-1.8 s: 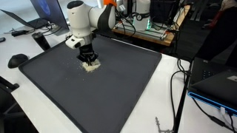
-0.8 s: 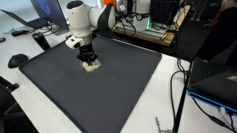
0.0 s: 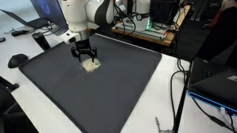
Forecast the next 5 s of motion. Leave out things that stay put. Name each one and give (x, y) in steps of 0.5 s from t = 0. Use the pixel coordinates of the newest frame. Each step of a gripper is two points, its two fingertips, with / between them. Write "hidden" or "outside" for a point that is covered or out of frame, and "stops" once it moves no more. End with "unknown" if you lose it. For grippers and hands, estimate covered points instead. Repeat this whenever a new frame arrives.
gripper: (81, 62)/(93, 62) (78, 53)/(90, 57) (82, 50)/(94, 57) (89, 51)/(102, 58) (93, 56)/(105, 61) (92, 56)/(105, 61) (93, 46)/(106, 51) (98, 43)/(109, 47) (94, 42)/(103, 44) (91, 44)/(97, 46) (82, 40)/(87, 43)

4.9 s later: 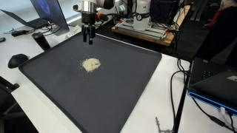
gripper: (85, 42)/(91, 45) (73, 32)/(79, 35) (69, 34)/(74, 33) (69, 38)/(75, 39) (70, 42)/(79, 45) (74, 50)/(85, 54) (78, 55)/(91, 59) (77, 59)/(91, 63) (76, 59)/(90, 68) (76, 57)/(87, 70) (83, 52)/(92, 66)

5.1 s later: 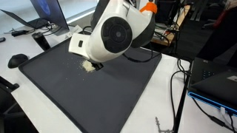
gripper: (83, 50)/(92, 64) (85, 42)/(95, 56) (84, 36)/(94, 48) (84, 36)/(94, 43) (86, 43)/(97, 47) (87, 50)/(99, 53) (89, 56)/(101, 57) (87, 59)/(99, 60) (85, 61)/(97, 60) (87, 61)/(93, 61) (90, 62)/(90, 62)

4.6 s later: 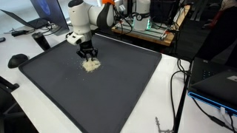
gripper: (88, 62)/(92, 61) (90, 62)/(90, 62) (90, 62)/(90, 62) (89, 62)/(90, 61) (84, 60)/(92, 59) (79, 54)/(93, 55) (77, 50)/(90, 55) (81, 47)/(93, 54) (86, 48)/(98, 57) (85, 52)/(97, 62) (74, 54)/(85, 63)

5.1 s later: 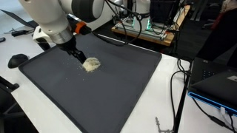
gripper: (71, 54)/(82, 62) (72, 53)/(81, 58) (70, 53)/(77, 57) (66, 54)/(73, 55) (68, 54)/(73, 53) (73, 53)/(78, 50) (77, 52)/(84, 49) (83, 46)/(91, 45) (87, 41)/(96, 43) (92, 41)/(102, 44) (98, 44)/(109, 48)

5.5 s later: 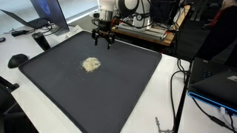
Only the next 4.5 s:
gripper: (97, 46)/(108, 49) (91, 45)/(103, 49) (87, 46)/(101, 48) (86, 53)/(100, 55) (84, 61)/(97, 62) (84, 66)/(97, 68) (84, 68)/(97, 70) (86, 69)/(93, 70) (87, 69)/(88, 69) (87, 69)/(88, 69)

